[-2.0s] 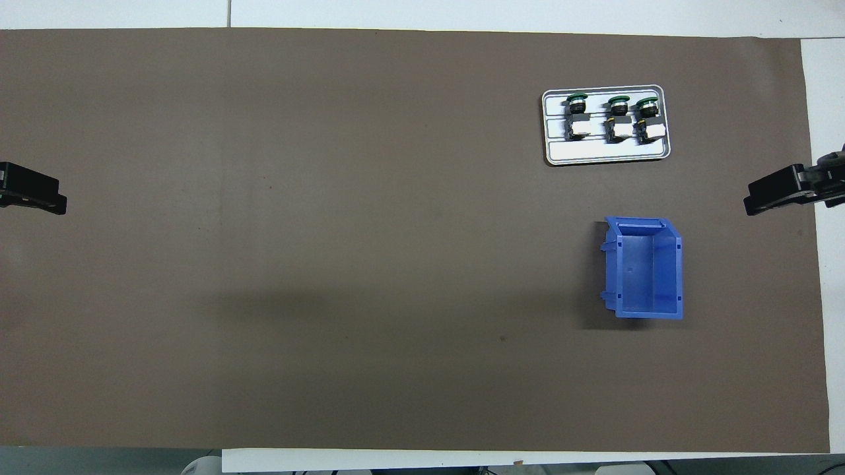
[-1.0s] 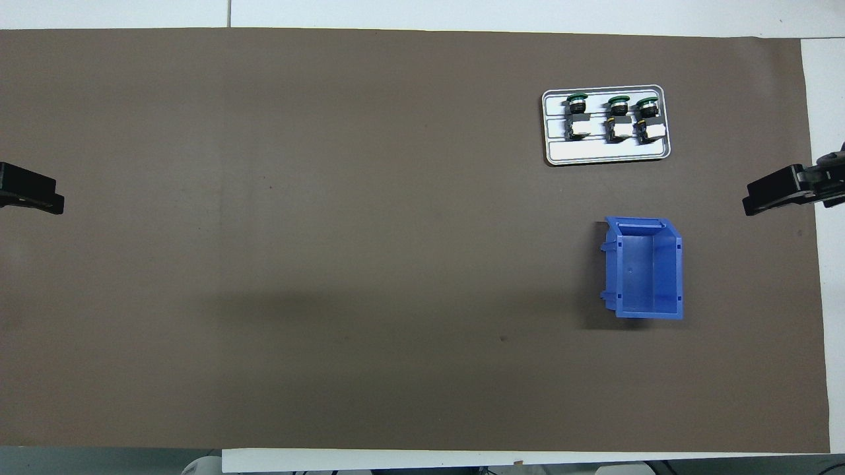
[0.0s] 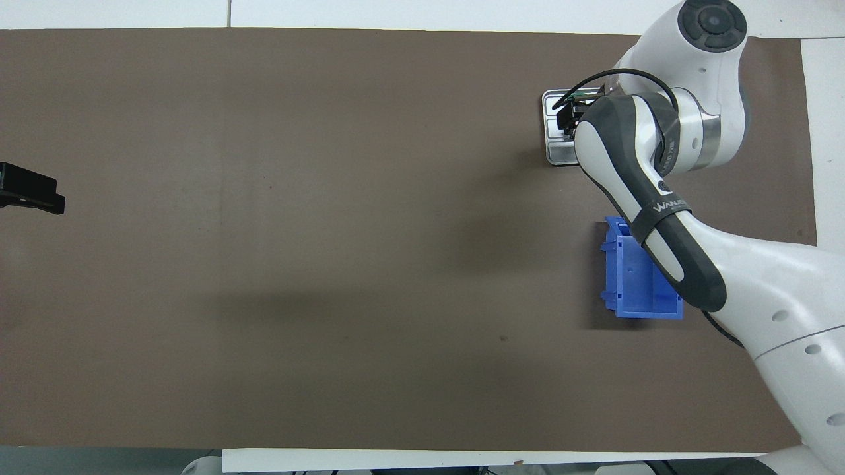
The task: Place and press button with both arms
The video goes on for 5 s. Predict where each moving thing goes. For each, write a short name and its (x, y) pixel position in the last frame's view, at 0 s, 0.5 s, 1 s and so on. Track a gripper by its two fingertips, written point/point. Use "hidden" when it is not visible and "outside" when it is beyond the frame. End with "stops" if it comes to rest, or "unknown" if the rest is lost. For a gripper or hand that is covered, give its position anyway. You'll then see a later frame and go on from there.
robot's right gripper: (615, 125)/(566, 129) (603, 125)/(557, 127) (596, 126)/(557, 128) (585, 129)/(566, 130) (572, 137)/(551, 137) (483, 183)/(461, 176) (423, 219)/(411, 200) (383, 239)/(380, 219) (386, 242)/(384, 223) (387, 248)/(382, 209) (476, 197)/(462, 141)

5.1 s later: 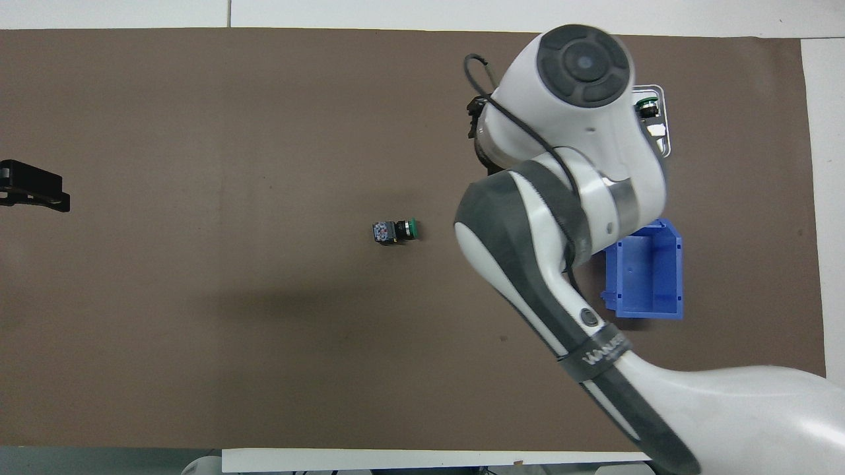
robot's left gripper: (58, 203)/outside (127, 202)/(58, 235) (242, 193)/(202, 243) (320, 189)/(307, 243) (377, 199)/(370, 249) (398, 211)/(397, 258) (398, 208)/(400, 253) (398, 206)/(401, 250) (400, 208)/(402, 248) (402, 219)/(403, 235) (390, 198)/(391, 215)
robot's right gripper: (491, 194)/(475, 138) (648, 188)/(603, 138) (784, 214)/(711, 184) (818, 209)/(743, 207) stops

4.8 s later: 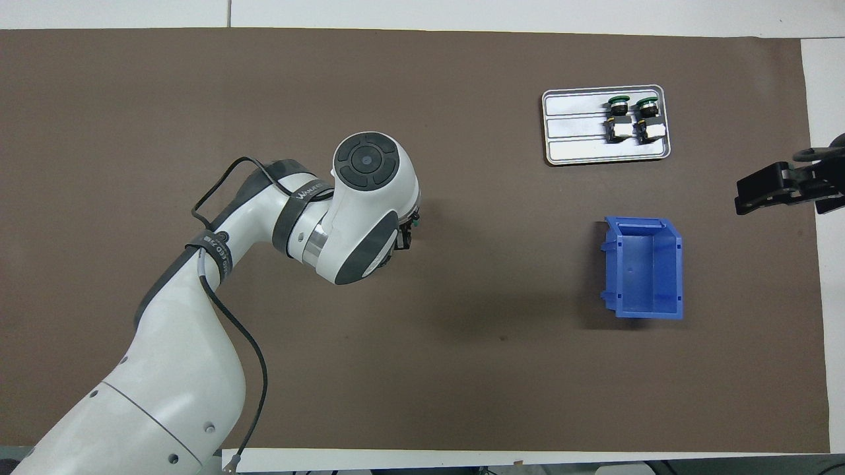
green push button: hidden (373, 207) (363, 206) (353, 205) (345, 206) (343, 214) (351, 218) (356, 222) stops
robot's left gripper: (402, 209)/(403, 225) (375, 197)/(377, 214) (370, 198)/(371, 215) (364, 193)/(365, 211) (343, 195)/(345, 212) (344, 203)/(346, 221) (353, 204)/(356, 221) (356, 210)/(360, 227) stops

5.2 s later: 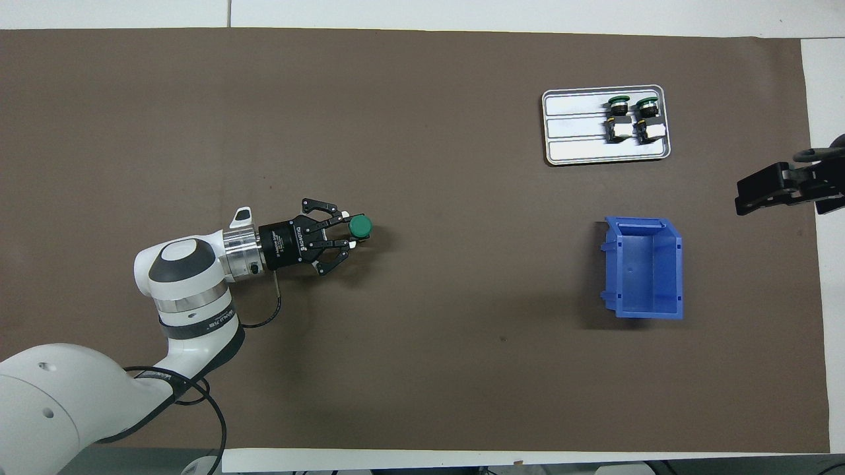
robot's left gripper: (360, 215)/(364, 231) (358, 213)/(363, 233) (352, 207)/(361, 238) (345, 198)/(358, 244) (341, 189)/(357, 236) (330, 181)/(346, 231) (305, 170)/(313, 225) (289, 174)/(279, 230) (266, 172)/(241, 221) (269, 183)/(228, 219) (295, 201)/(255, 220)

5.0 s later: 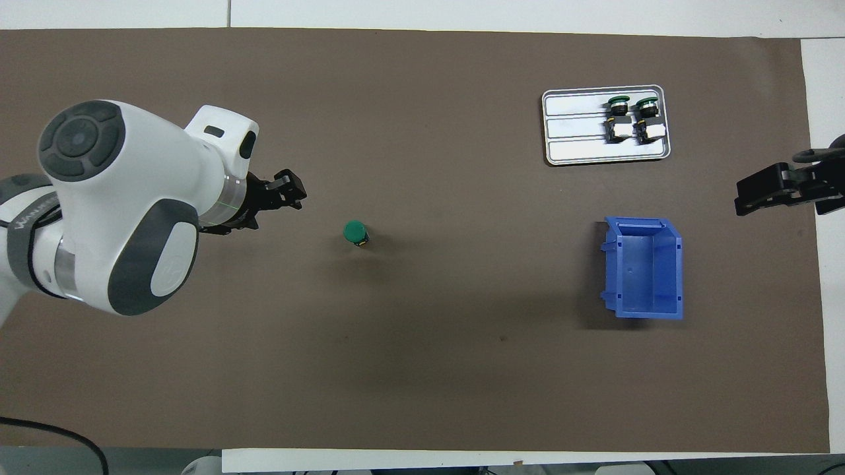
robot's left gripper: (294, 201)/(253, 221) (330, 218)/(329, 218) (344, 218)/(344, 218) (347, 223)/(347, 223) (347, 222)/(347, 223) (348, 223)/(347, 224) (336, 203)/(315, 211) (272, 174)/(218, 191) (170, 185)/(109, 194) (89, 215)/(20, 223) (67, 224)/outside
robot's right gripper: (818, 205)/(742, 207) (818, 205)/(742, 207) (818, 205)/(742, 207) (818, 205)/(742, 207) (818, 205)/(742, 207) (818, 205)/(742, 207) (818, 205)/(742, 207) (813, 205)/(738, 207) (732, 194)/(661, 203) (501, 175)/(434, 178) (386, 193)/(331, 199)

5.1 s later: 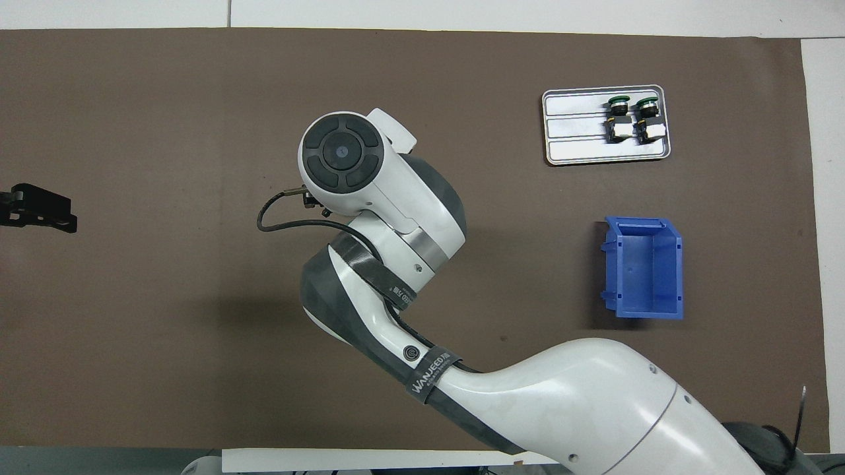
green push button: hidden hidden hidden hidden hidden (554, 180) (675, 211) (669, 229) (657, 232) (649, 236) (644, 241)
robot's left gripper: (66, 224)/outside (47, 225)/outside (45, 227)/outside (43, 227)/outside (40, 224)/outside (36, 219)/outside (38, 219)/outside stops
robot's right gripper: (384, 195)/(331, 201) (381, 216)/(334, 225) (383, 225)/(337, 235) (372, 239)/(348, 244) (391, 211)/(374, 213) (571, 189)/(553, 191) (678, 233)/(660, 234) (668, 245)/(651, 246) (653, 247)/(637, 248) (649, 251)/(633, 251) (651, 253)/(629, 254)

